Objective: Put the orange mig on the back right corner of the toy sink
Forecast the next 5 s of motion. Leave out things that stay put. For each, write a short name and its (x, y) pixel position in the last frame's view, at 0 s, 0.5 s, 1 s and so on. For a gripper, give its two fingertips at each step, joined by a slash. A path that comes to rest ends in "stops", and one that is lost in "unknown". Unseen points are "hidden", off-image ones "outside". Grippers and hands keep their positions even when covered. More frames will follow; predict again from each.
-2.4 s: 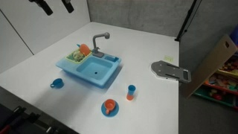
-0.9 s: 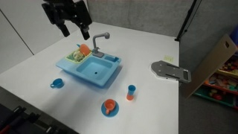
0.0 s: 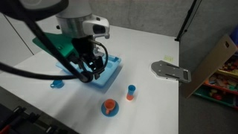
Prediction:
orange mug: (110, 106) (110, 106) (110, 106) (110, 106) (110, 106) (110, 106) (110, 106) (110, 106) (110, 106) (110, 101) (108, 87)
gripper: (96, 78)/(82, 69) (102, 93)/(89, 83) (102, 96)/(90, 86) (103, 96)/(91, 85) (108, 97)/(96, 88) (113, 104)/(102, 94) (114, 106)/(103, 97) (113, 109)/(103, 100) (113, 109)/(106, 103) (114, 102)/(107, 97) (111, 88)/(104, 83)

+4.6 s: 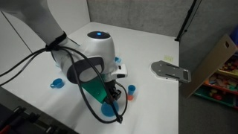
orange mug: (110, 99) (107, 84) (99, 78) (93, 77) (94, 77) (98, 78) (99, 79) stops
gripper: (114, 100)/(107, 94) (110, 86)/(103, 81) (103, 79)/(95, 76) (96, 78)/(89, 74) (97, 78)/(90, 75) (102, 79)/(95, 76) stops

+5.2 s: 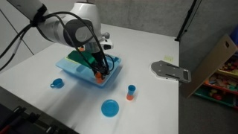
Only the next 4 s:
gripper: (103, 79)/(96, 76) (104, 80)/(97, 76) (105, 80)/(95, 75) (106, 80)/(95, 74) (106, 78)/(95, 73) (103, 74)/(91, 68) (97, 64)/(84, 58) (85, 48)/(71, 43) (67, 25)/(51, 21)

